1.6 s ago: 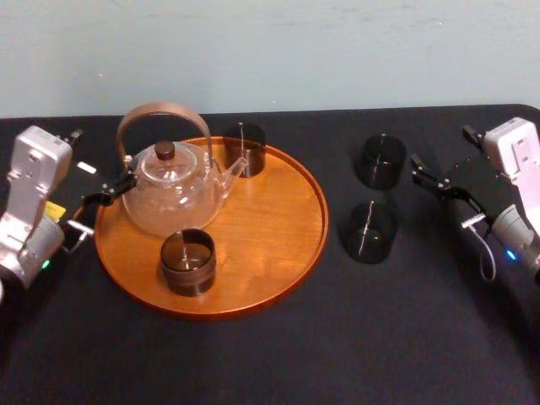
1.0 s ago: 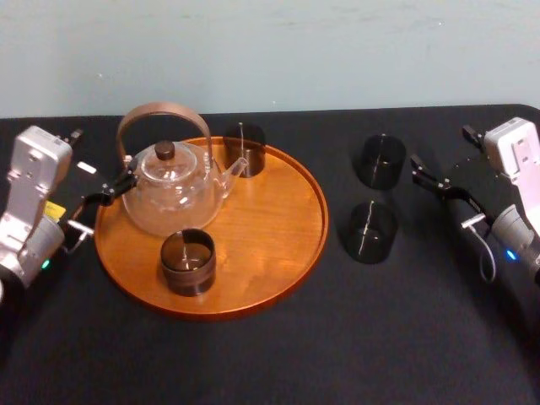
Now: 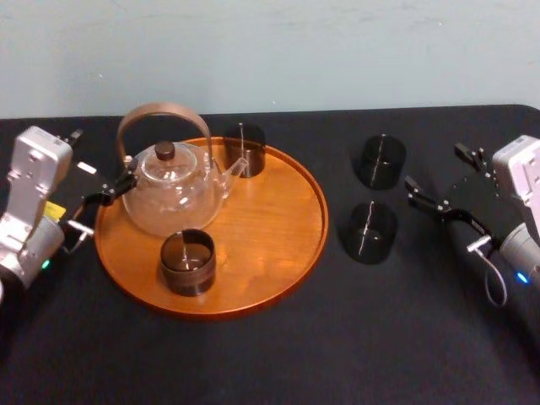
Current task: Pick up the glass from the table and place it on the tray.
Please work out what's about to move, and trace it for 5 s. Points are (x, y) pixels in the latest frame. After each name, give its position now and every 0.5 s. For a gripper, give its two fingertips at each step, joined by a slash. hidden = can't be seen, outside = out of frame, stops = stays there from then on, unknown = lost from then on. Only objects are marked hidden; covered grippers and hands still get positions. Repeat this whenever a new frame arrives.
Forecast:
smoky glass cup: (370, 233) (370, 233) (370, 233) (370, 233) (370, 233) (370, 233) (370, 233) (368, 232) (368, 232) (364, 230) (349, 220)
robot's right gripper: (411, 181)/(457, 152) (405, 213)/(451, 181) (390, 241)/(434, 207) (376, 251)/(418, 218) (370, 253)/(410, 222) (364, 250)/(402, 220) (359, 247)/(397, 218) (350, 244)/(387, 216) (349, 245)/(385, 217) (350, 243)/(383, 218) (338, 229)/(370, 202)

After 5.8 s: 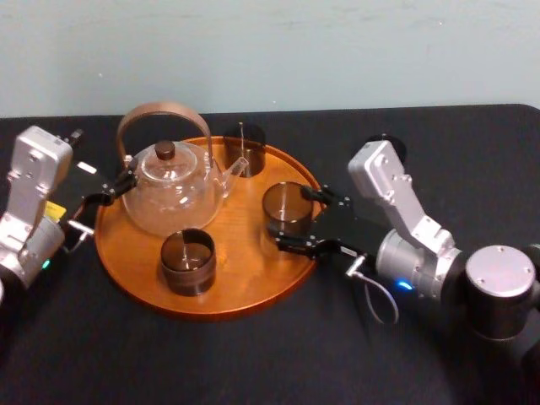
smoky glass cup: (288, 214) (273, 225) (258, 236) (252, 242) stops
robot's right gripper: (271, 228)/(302, 196) (245, 241)/(275, 207) (240, 252)/(270, 218) (235, 259)/(264, 225) (235, 260)/(266, 223) (237, 263)/(269, 226) (264, 276)/(295, 239) (340, 239)/(377, 209) (391, 202)/(432, 181) (389, 188)/(430, 171) (386, 179)/(426, 163)

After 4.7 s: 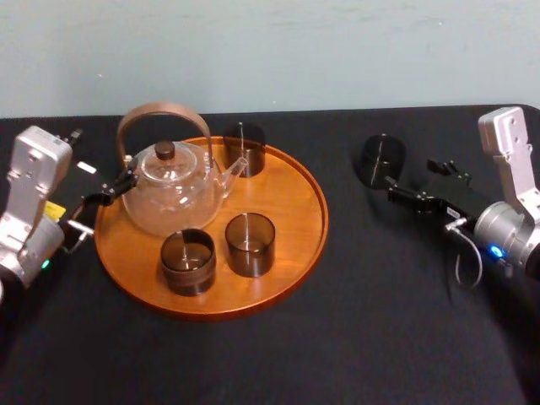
robot's right gripper: (389, 184)/(429, 168) (384, 176)/(424, 161) (378, 169)/(417, 155) (374, 168)/(413, 154) (369, 168)/(408, 154) (363, 166)/(401, 152) stops

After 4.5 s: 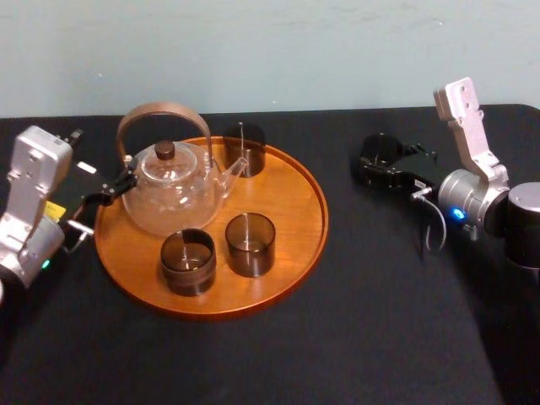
smoky glass cup: (379, 161) (379, 161) (379, 161) (371, 156) (358, 152) (321, 154) (292, 165) (274, 177) (272, 181) stops
robot's right gripper: (365, 164)/(399, 152) (365, 164)/(399, 152) (365, 164)/(399, 152) (367, 165)/(400, 154) (344, 154)/(378, 139) (307, 157)/(339, 140) (273, 172)/(304, 152) (259, 185)/(289, 165) (258, 190)/(288, 170) (257, 192)/(287, 171) (259, 198)/(293, 176)

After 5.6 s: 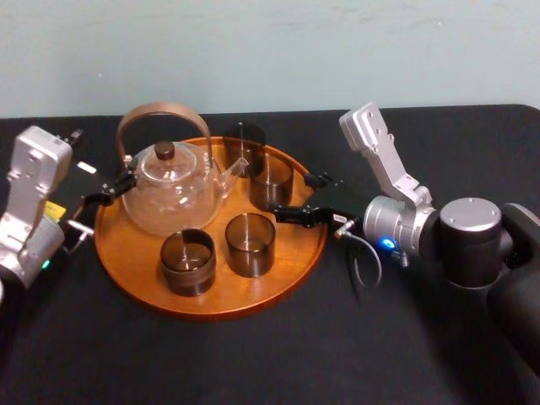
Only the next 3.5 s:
robot's right gripper: (272, 207)/(306, 184) (285, 210)/(319, 187) (321, 185)/(358, 164) (365, 165)/(405, 148) (372, 157)/(412, 141) (370, 159)/(410, 144) (361, 167)/(400, 150) (369, 164)/(409, 149)

